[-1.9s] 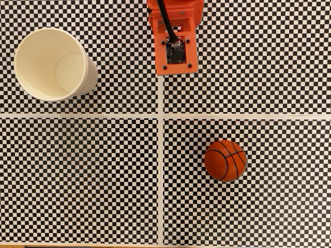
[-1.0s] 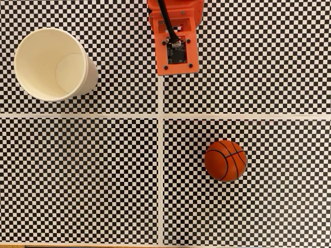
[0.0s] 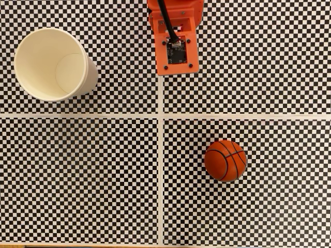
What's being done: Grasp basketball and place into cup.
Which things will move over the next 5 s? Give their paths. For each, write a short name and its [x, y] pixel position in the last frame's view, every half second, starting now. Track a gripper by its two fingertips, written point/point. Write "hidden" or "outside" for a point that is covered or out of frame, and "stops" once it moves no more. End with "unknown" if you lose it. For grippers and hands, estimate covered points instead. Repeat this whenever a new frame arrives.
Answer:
orange robot gripper: [169, 58]/[179, 58] [170, 60]/[181, 60] [168, 71]/[180, 71] [164, 88]/[178, 88] [170, 84]/[187, 85] [190, 145]/[209, 144] [193, 157]/[236, 150] [178, 158]/[247, 152] [167, 159]/[252, 154] [172, 161]/[254, 158] [176, 164]/[255, 161]

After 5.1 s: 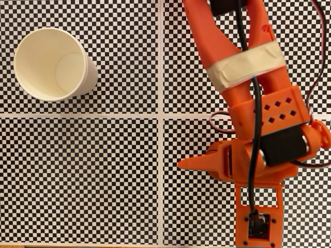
small orange basketball: [226, 161] [228, 161] [230, 162] [237, 163] [233, 176] [207, 195] [170, 188] [120, 146] [56, 85] [17, 50] [17, 39]
orange robot gripper: [177, 164]/[255, 162] [189, 164]/[254, 162] [202, 164]/[253, 163] [216, 164]/[257, 164] [213, 176]/[253, 178] [185, 194]/[230, 197] [148, 184]/[195, 190] [96, 139]/[144, 153] [34, 76]/[78, 100] [0, 41]/[36, 67] [0, 29]/[32, 56]

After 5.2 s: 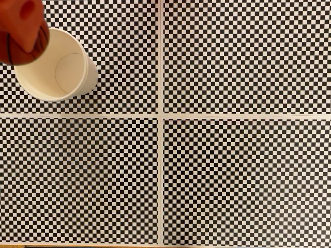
small orange basketball: [18, 34] [24, 45] [30, 56] [41, 60] [52, 65] [63, 69] hidden hidden [63, 69] stops
orange robot gripper: [0, 25]/[30, 52] [6, 35]/[36, 64] [11, 45]/[42, 75] [15, 48]/[47, 79] [19, 51]/[51, 83] [23, 54]/[56, 87] [54, 118]/[76, 129] [106, 96]/[137, 101] [153, 33]/[176, 34] [151, 55]/[171, 56] [149, 77]/[165, 78]

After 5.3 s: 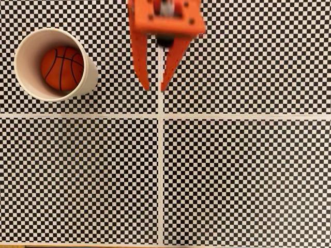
orange robot gripper: [147, 90]/[162, 91] [154, 81]/[166, 82] [156, 59]/[166, 60] [164, 57]/[174, 58] stops

